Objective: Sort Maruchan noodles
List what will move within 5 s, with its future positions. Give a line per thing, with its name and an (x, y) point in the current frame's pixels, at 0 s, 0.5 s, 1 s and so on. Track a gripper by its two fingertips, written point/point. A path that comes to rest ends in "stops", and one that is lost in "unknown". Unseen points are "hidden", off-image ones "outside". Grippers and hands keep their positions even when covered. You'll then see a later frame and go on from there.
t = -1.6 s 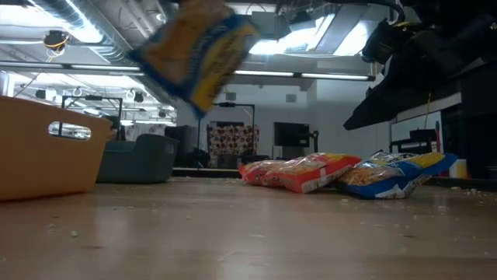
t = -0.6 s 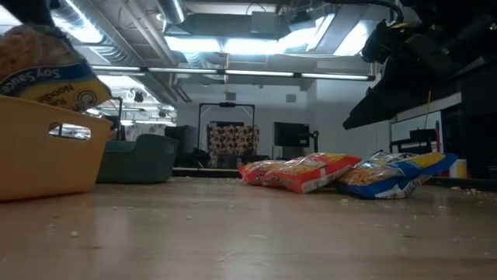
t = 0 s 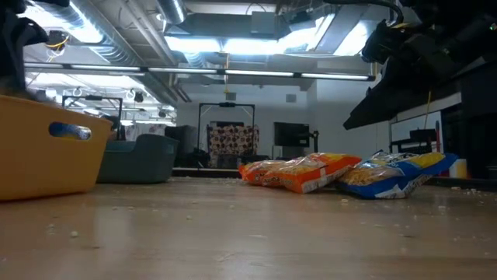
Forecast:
orange ramen packet: (310, 172) (310, 172) (310, 172) (306, 172) (299, 171) (297, 173) (297, 173) (296, 174) (290, 175) (287, 175) (298, 176)
robot's left gripper: (20, 91)/(19, 90) (113, 21)/(109, 10) (217, 34)/(220, 29) (232, 85)/(235, 84) (242, 92)/(246, 92) (264, 124)/(269, 126) (278, 129)/(289, 131) (268, 137)/(288, 133) (260, 166)/(284, 161) (256, 173)/(280, 168) (262, 174)/(289, 161)
robot's right gripper: (350, 112)/(344, 123) (353, 114)/(346, 125) (346, 151)/(345, 150) (319, 162)/(325, 159) (316, 160)/(317, 160) (307, 149)/(307, 149) (307, 150)/(312, 154) (311, 154)/(319, 156) (297, 158)/(303, 163) (294, 140)/(301, 143) (311, 163)/(315, 163)

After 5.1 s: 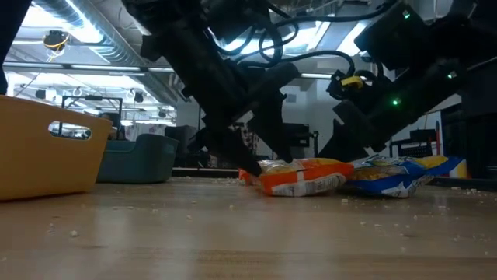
orange ramen packet: (301, 177) (300, 177) (298, 176) (291, 174) (284, 171) (282, 169) (284, 168) (286, 166) (268, 149) (242, 111) (208, 82)
robot's left gripper: (262, 174)/(289, 161) (246, 180)/(277, 165) (242, 179)/(275, 162) (239, 179)/(272, 166) (242, 185)/(274, 174) (244, 184)/(273, 174) (249, 184)/(267, 178) (264, 176)/(274, 171) (269, 109)/(269, 109) (253, 62)/(254, 62) (219, 39)/(219, 39)
robot's right gripper: (311, 164)/(315, 164) (308, 165)/(312, 165) (307, 164)/(311, 165) (306, 166)/(310, 167) (288, 169)/(293, 170) (283, 168)/(288, 169) (290, 165)/(295, 167) (314, 98)/(317, 103) (332, 97)/(335, 100) stops

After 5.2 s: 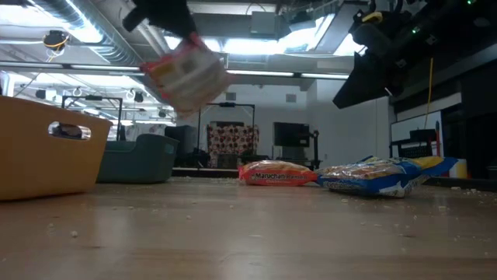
orange ramen packet: (189, 76) (145, 93) (128, 124) hidden hidden hidden hidden hidden hidden hidden hidden
orange ramen packet: (276, 173) (276, 173) (276, 173) (276, 173) (274, 173) (269, 173) (265, 173) (257, 175) (263, 174) stops
robot's left gripper: (198, 41)/(198, 41) (159, 66)/(159, 66) (138, 100)/(138, 100) (124, 143)/(126, 144) (150, 127)/(154, 124) (215, 36)/(223, 25) (211, 59)/(218, 50) (219, 113)/(228, 107) (219, 158)/(225, 158) (235, 136)/(241, 137) (235, 132)/(241, 135)
robot's right gripper: (333, 99)/(337, 102) (334, 100)/(338, 103) (334, 114)/(338, 116) (334, 121)/(338, 123) (332, 120)/(337, 123) (300, 134)/(310, 135) (275, 166)/(283, 168) (268, 164)/(275, 166) (286, 181)/(287, 180) stops

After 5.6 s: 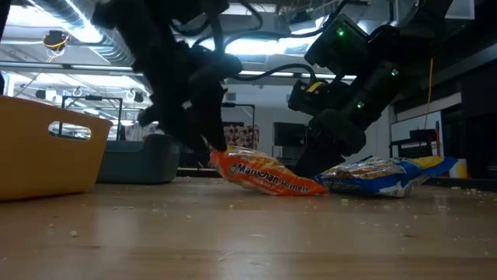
orange ramen packet: (266, 173) (271, 166) (276, 158) (275, 158) (271, 159) (283, 124) (294, 89) (278, 63) (171, 76) (147, 104) (138, 121)
robot's left gripper: (208, 156)/(223, 151) (225, 162)/(244, 148) (250, 139)/(267, 119) (246, 146)/(263, 128) (250, 144)/(261, 132) (256, 139)/(263, 131) (267, 122)/(272, 113) (247, 55)/(249, 48) (165, 50)/(165, 49) (146, 75)/(146, 75) (135, 100)/(135, 100)
robot's right gripper: (289, 184)/(290, 182) (290, 185)/(291, 183) (288, 184)/(289, 182) (284, 180)/(285, 179) (283, 179)/(284, 178) (299, 158)/(300, 162) (320, 64)/(324, 73) (334, 65)/(337, 72) stops

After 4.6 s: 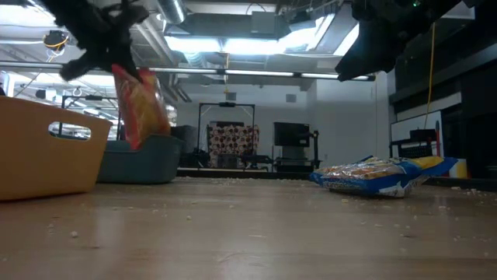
orange ramen packet: (142, 110) (135, 123) (122, 132) (116, 146) stops
blue soy sauce ramen packet: (384, 177) (384, 177) (384, 177) (384, 177) (384, 177) (375, 177) (363, 178) (347, 179) stops
robot's left gripper: (142, 84)/(142, 84) (129, 106)/(130, 106) (119, 116)/(123, 111) (104, 97)/(111, 92) (154, 79)/(157, 75) (190, 18)/(191, 5) (193, 19)/(194, 5) (193, 21)/(194, 7) (216, 29)/(219, 12) (265, 61)/(272, 39) (261, 81)/(270, 63)
robot's right gripper: (335, 67)/(339, 75) (335, 68)/(339, 75) (337, 67)/(339, 75) (337, 74)/(339, 82) (334, 104)/(337, 108) (383, 142)/(389, 145) (365, 150)/(378, 163) (292, 135)/(304, 152) (343, 151)/(353, 158) (418, 173)/(420, 175) (426, 165)/(441, 168)

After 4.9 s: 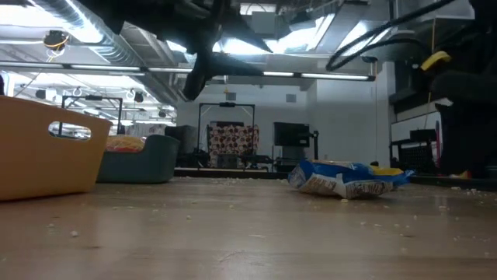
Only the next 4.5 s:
blue soy sauce ramen packet: (348, 179) (348, 179) (348, 179) (343, 179) (332, 178) (322, 179) (320, 178) stops
robot's left gripper: (264, 72)/(272, 53) (270, 110)/(283, 82) (270, 154)/(288, 125) (261, 169)/(280, 143) (258, 187)/(278, 162) (267, 182)/(286, 155) (256, 195)/(278, 169) (253, 198)/(275, 173) (257, 192)/(273, 174) (266, 179)/(266, 179)
robot's right gripper: (439, 170)/(452, 170) (389, 120)/(407, 135) (362, 126)/(387, 156) (347, 147)/(374, 178) (326, 152)/(354, 187) (311, 143)/(336, 177) (305, 138)/(329, 172) (303, 134)/(327, 170) stops

